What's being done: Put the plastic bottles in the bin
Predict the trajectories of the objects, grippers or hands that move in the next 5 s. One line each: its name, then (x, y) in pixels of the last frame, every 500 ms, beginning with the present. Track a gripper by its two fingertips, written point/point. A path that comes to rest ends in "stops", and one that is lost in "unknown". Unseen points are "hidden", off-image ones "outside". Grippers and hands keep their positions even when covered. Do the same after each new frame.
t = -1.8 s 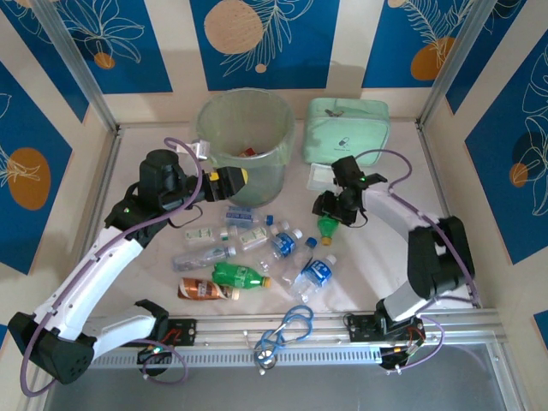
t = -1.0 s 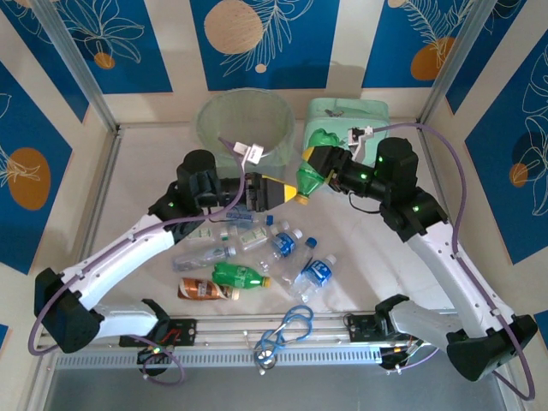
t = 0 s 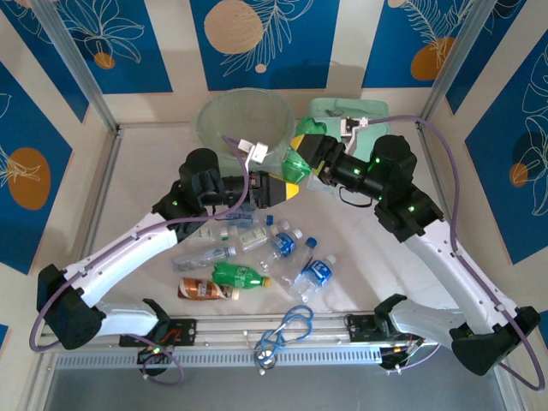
green soda bottle: (302, 152) (277, 131) (251, 110) (244, 139) (247, 147) stops
blue-label bottle with white cap: (313, 278) (313, 278) (313, 278) (313, 278) (313, 278) (313, 278) (313, 279) (316, 254) (308, 215) (294, 189) (291, 191)
robot's left gripper: (296, 186)/(298, 189) (266, 138)/(274, 142) (240, 130)/(249, 132) (226, 136)/(247, 141) (217, 128)/(243, 132) (225, 157)/(245, 157) (230, 174)/(247, 171) (235, 174)/(252, 171) (266, 183)/(279, 183) (286, 195)/(295, 197) (290, 196)/(295, 197)
robot's right gripper: (294, 141)/(302, 153) (332, 156)/(358, 176) (329, 233)/(356, 248) (320, 260)/(347, 276) (315, 258)/(338, 276) (314, 260)/(336, 277) (317, 263)/(333, 276) (323, 240)/(337, 253) (316, 177)/(329, 189) (284, 166)/(301, 170) (283, 169)/(299, 173)

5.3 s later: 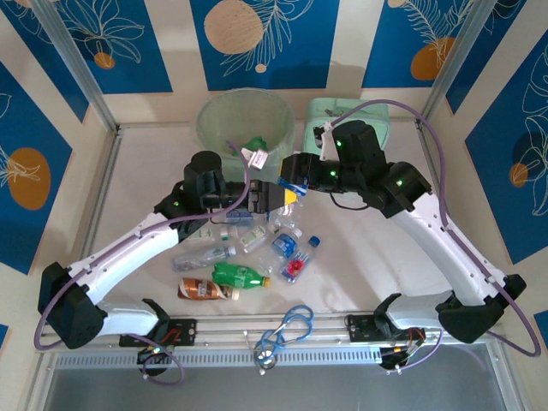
blue-label bottle with white cap: (291, 191) (291, 189) (259, 159) (258, 155) (257, 154) (257, 148) (256, 131) (248, 114) (241, 140) (236, 158) (236, 158)
robot's left gripper: (290, 196)/(295, 197) (288, 195)/(293, 196) (258, 166)/(264, 161) (258, 162)/(261, 155) (257, 162)/(260, 156) (256, 164)/(262, 154) (196, 140)/(218, 130) (173, 210)/(200, 193) (170, 234)/(196, 215) (172, 249)/(195, 229) (189, 220)/(209, 204)
robot's right gripper: (282, 170)/(299, 173) (277, 164)/(306, 171) (279, 189)/(307, 189) (253, 188)/(280, 185) (248, 182)/(269, 180) (250, 181)/(267, 179) (249, 153)/(267, 153) (238, 129)/(257, 131) (240, 127)/(267, 130) (265, 170)/(295, 167) (302, 217)/(329, 225)

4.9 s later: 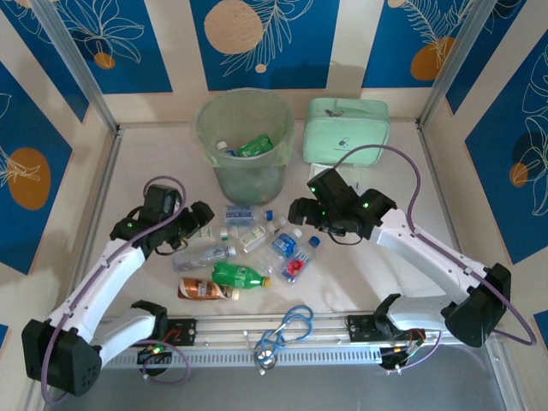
red-label bottle with blue cap: (299, 261) (299, 261) (299, 261) (300, 262) (303, 261) (308, 244) (301, 200) (290, 187) (290, 186) (289, 185) (258, 118)
robot's left gripper: (188, 233)/(208, 215) (194, 202)/(212, 190) (199, 212)/(216, 200) (202, 209)/(218, 198) (203, 210)/(219, 198) (210, 204)/(225, 191) (257, 184)/(261, 174) (293, 191)/(290, 183) (294, 189)/(290, 185) (294, 191)/(292, 188) (254, 120)/(260, 116)
robot's right gripper: (297, 214)/(326, 221) (310, 232)/(334, 246) (303, 239)/(324, 253) (300, 242)/(319, 256) (301, 246)/(316, 257) (311, 226)/(325, 236) (300, 176)/(309, 186) (293, 162)/(297, 171) (294, 159)/(296, 168) (306, 156)/(315, 175) (336, 182)/(354, 205)

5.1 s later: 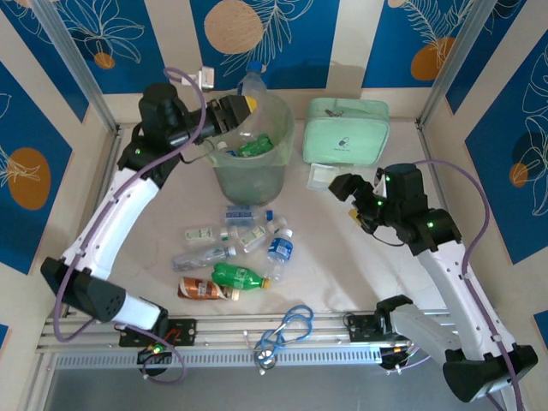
green soda bottle: (253, 146) (250, 147) (249, 148) (249, 149) (251, 151) (255, 155) (258, 159) stops
blue-label bottle with white cap: (236, 158) (237, 159) (237, 159) (237, 160) (239, 162) (242, 166) (245, 169) stops
red-label bottle with blue cap: (251, 101) (262, 127) (269, 143) (269, 144) (271, 147) (273, 151) (276, 156) stops
blue-label bottle with white cap: (278, 255) (278, 255) (278, 255) (278, 255) (279, 255) (281, 256) (282, 256) (283, 257) (283, 257) (289, 243) (296, 226)
translucent green bin: (247, 146) (247, 146) (247, 146) (247, 146) (248, 148) (251, 151) (253, 154) stops
robot's left gripper: (247, 108)/(255, 104) (233, 123)/(255, 116) (192, 123)/(214, 117) (198, 142)/(211, 139) (206, 141)/(211, 140) (208, 153)/(221, 147) (186, 153)/(213, 140) (170, 161)/(197, 153) (205, 178)/(220, 170) (215, 184)/(229, 176) (246, 188)/(259, 182)
robot's right gripper: (332, 188)/(351, 210) (326, 197)/(346, 218) (326, 198)/(346, 219) (318, 206)/(340, 225) (319, 206)/(341, 224) (318, 207)/(341, 225) (297, 227)/(324, 244) (284, 239)/(310, 252) (278, 243)/(299, 254) (281, 244)/(297, 253) (298, 204)/(312, 213)

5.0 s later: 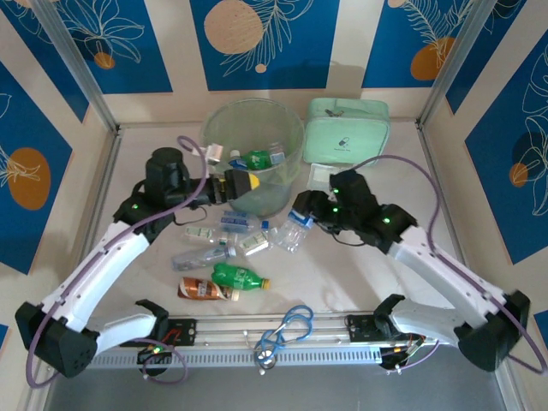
blue-label bottle with white cap: (296, 226) (309, 202) (310, 192) (309, 193) (308, 195) (302, 185) (270, 136) (250, 133) (259, 159) stops
robot's left gripper: (244, 187)/(257, 182) (290, 201)/(299, 200) (305, 203)/(307, 201) (308, 204)/(309, 202) (308, 208)/(310, 208) (304, 211)/(309, 211) (257, 136)/(273, 138) (234, 138)/(255, 138) (221, 140)/(248, 141) (219, 209)/(238, 214) (242, 238)/(262, 249)
robot's right gripper: (297, 204)/(311, 214) (314, 178)/(323, 186) (315, 169)/(321, 177) (314, 171)/(320, 179) (312, 174)/(319, 183) (323, 173)/(339, 191) (344, 184)/(362, 207) (330, 206)/(349, 228) (327, 206)/(346, 227) stops

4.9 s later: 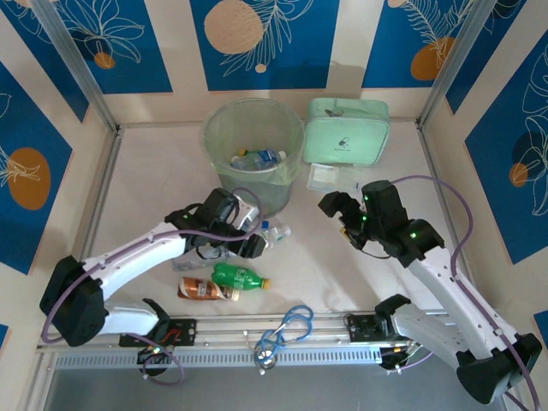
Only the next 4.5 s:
clear square bottle with white label: (261, 241) (261, 241) (261, 241) (265, 239) (283, 226) (296, 232) (298, 229) (299, 226) (300, 222) (296, 189)
robot's left gripper: (241, 237)/(261, 247) (243, 233)/(266, 247) (252, 238)/(270, 253) (261, 240)/(273, 251) (276, 225)/(289, 236) (292, 225)/(303, 234) (295, 220)/(305, 229) (295, 216)/(305, 224) (290, 202)/(306, 210) (275, 170)/(274, 163)
robot's right gripper: (323, 206)/(343, 228) (324, 211)/(343, 233) (325, 211)/(345, 233) (330, 211)/(348, 234) (330, 198)/(348, 218) (308, 187)/(328, 200) (304, 195)/(321, 203) (305, 191)/(314, 196) (308, 188)/(317, 194) (310, 149)/(314, 154)

